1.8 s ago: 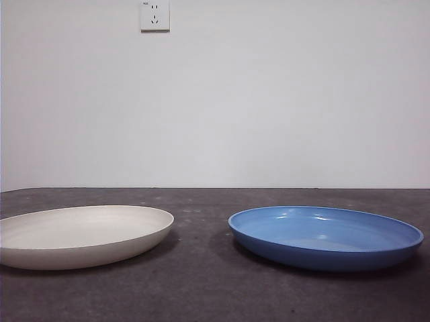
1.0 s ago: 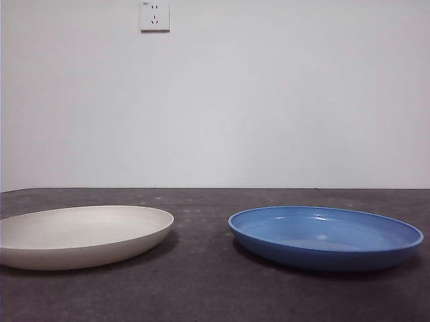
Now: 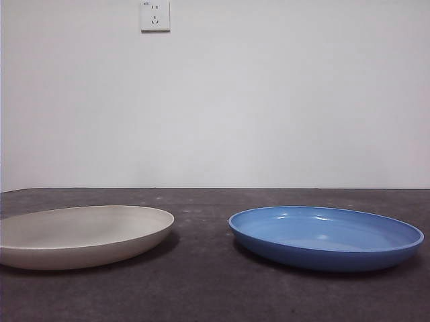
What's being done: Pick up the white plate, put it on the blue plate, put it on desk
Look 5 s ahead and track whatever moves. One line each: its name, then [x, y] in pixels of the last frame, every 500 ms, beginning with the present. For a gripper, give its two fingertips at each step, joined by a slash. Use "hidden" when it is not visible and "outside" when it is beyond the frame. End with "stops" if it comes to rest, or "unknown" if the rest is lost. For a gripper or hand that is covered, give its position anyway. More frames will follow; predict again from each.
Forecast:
left gripper: outside outside outside outside [54, 29]/[0, 50] [53, 79]/[0, 101] [51, 140]/[0, 162] [58, 171]/[0, 194] [63, 179]/[0, 204] [62, 186]/[0, 211] [50, 200]/[0, 219]

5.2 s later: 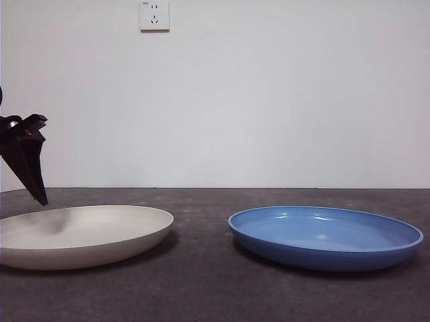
white plate: [79, 237] [80, 237] [92, 224] [138, 192] [231, 157] [314, 151] [337, 179] [325, 200] [322, 210] [322, 222] [322, 227]
left gripper: [46, 205]/[0, 222] [40, 221]/[3, 219] [28, 222]/[7, 221] [70, 186]/[52, 190] [155, 153]/[147, 164] [230, 150]/[229, 166] [252, 171]/[249, 185] [242, 185]/[234, 192] [241, 193]/[230, 195] [254, 192]/[228, 196] [276, 176]/[213, 203]

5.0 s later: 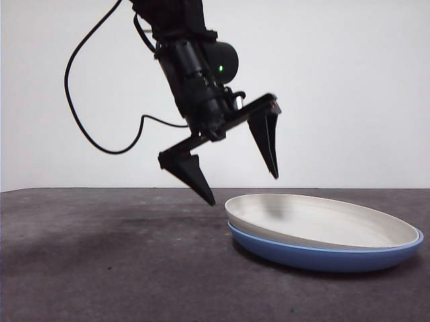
white plate: [322, 227] [322, 227] [322, 227] [322, 227] [322, 227] [322, 227] [322, 227] [322, 227] [321, 227] [318, 227] [307, 217]
blue plate: [326, 239] [326, 239] [326, 239] [326, 239] [326, 239] [326, 239] [326, 239] [326, 239] [324, 239] [321, 239] [310, 230]
left gripper: [277, 178]/[214, 205] [266, 124]/[203, 156] [252, 36]/[193, 81] outside outside outside outside outside outside outside outside
right gripper: outside outside outside outside outside outside [371, 99]/[429, 134] [352, 167]/[422, 203] [353, 206]/[415, 234] [376, 225]/[408, 233] [380, 224]/[396, 221]

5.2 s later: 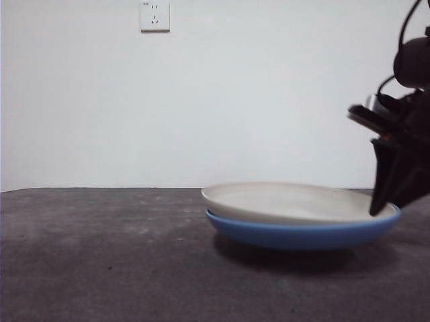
white plate: [299, 209] [246, 173] [216, 183] [210, 220] [215, 229] stops
blue plate: [303, 222] [251, 186] [220, 195] [214, 233] [218, 242] stops
right gripper: [373, 215]/[390, 212] [322, 178]/[336, 176] [292, 187]/[306, 185] [286, 216]/[307, 221] [281, 200]/[331, 220] [310, 76]/[383, 115] outside outside outside outside outside

